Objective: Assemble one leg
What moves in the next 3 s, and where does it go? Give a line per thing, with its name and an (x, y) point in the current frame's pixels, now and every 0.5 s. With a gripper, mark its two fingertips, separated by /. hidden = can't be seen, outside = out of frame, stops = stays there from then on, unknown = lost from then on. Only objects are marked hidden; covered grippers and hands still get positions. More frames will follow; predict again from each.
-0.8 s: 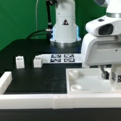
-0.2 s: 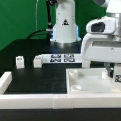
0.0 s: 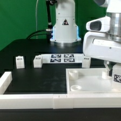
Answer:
white table leg with tags: (118, 78) (118, 78) (117, 78) (117, 78) (117, 78) (116, 78) (114, 78)
white square tabletop: (94, 83) (94, 83) (94, 83) (94, 83) (94, 83) (93, 82) (92, 81)
gripper: (114, 77)/outside (116, 76)/outside (110, 74)/outside (108, 77)/outside (107, 79)/outside (113, 78)/outside (110, 77)/(120, 80)

